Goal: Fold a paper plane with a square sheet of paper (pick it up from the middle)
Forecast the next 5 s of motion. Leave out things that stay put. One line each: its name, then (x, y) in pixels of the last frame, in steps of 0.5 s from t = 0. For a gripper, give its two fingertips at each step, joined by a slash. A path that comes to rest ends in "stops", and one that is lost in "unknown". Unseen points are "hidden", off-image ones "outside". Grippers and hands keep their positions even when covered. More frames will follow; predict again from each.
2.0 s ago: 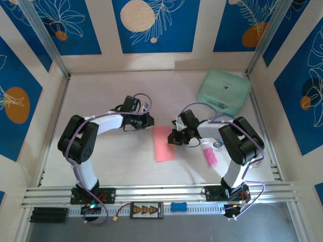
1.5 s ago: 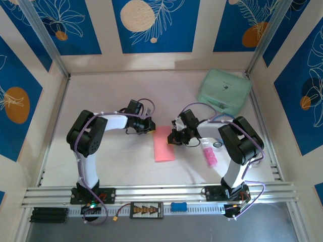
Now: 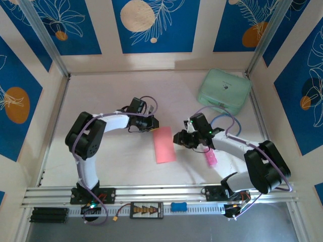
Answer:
robot's right gripper: (174, 141)/(178, 143) (172, 151)/(178, 154) (174, 157)/(178, 160) (173, 157)/(177, 160) (169, 155)/(174, 158) (170, 154)/(175, 157) (171, 156)/(176, 158) (171, 155)/(176, 158) (168, 159)/(174, 163) (167, 158)/(173, 163) (167, 156)/(173, 160)

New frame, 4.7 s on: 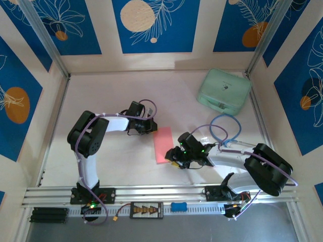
pink folded paper: (164, 145) (165, 144) (165, 144) (165, 145) (164, 144) (165, 143) (167, 141) (170, 139) stops
robot's left gripper: (157, 131)/(158, 130) (157, 130)/(158, 130) (157, 130)/(158, 130) (158, 131)/(158, 130) (157, 131)/(158, 130) (156, 130)/(161, 129) (159, 129)/(165, 130) (170, 150)/(177, 158) (171, 147)/(178, 157) (170, 147)/(175, 153) (173, 150)/(173, 150)
robot's right gripper: (167, 158)/(173, 162) (167, 154)/(173, 159) (168, 151)/(175, 155) (166, 146)/(172, 150) (167, 145)/(171, 147) (170, 144)/(170, 144) (175, 140)/(175, 140) (174, 138)/(176, 140) stops

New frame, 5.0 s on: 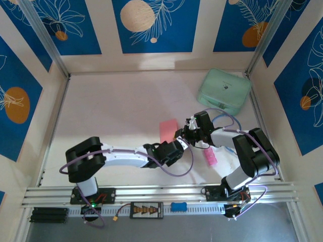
robot's right gripper: (174, 137)/(176, 139) (185, 135)/(188, 138) (183, 149)/(184, 149) (178, 153)/(178, 153) (179, 154)/(180, 154) (181, 154)/(181, 154) (181, 153)/(181, 153) (179, 152)/(180, 152) stops

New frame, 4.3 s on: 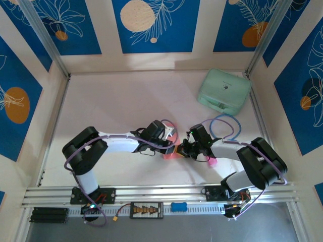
robot's left gripper: (173, 149)/(174, 149) (171, 148)/(171, 148) (169, 146)/(170, 146) (167, 147)/(167, 147) stops

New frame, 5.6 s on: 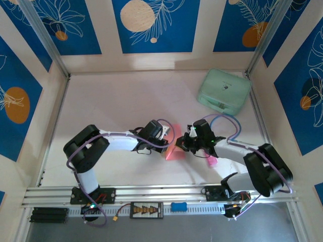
robot's right gripper: (175, 144)/(176, 144) (176, 145)/(177, 145) (181, 154)/(182, 154) (182, 154)/(182, 154) (182, 154)/(183, 154) (182, 154)/(183, 154) (178, 144)/(178, 144) (173, 144)/(174, 144) (176, 147)/(176, 147) (179, 143)/(180, 143) (180, 140)/(180, 140)

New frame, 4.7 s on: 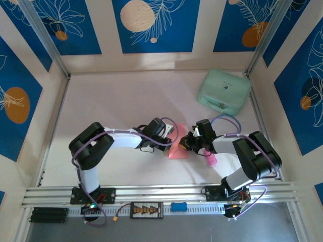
robot's right gripper: (180, 144)/(180, 144) (182, 139)/(182, 139) (186, 138)/(186, 138) (181, 136)/(182, 137) (181, 142)/(181, 142) (179, 140)/(179, 141) (177, 142)/(177, 143) (179, 142)/(179, 142) (180, 141)/(180, 141) (180, 140)/(180, 141) (178, 139)/(178, 139)

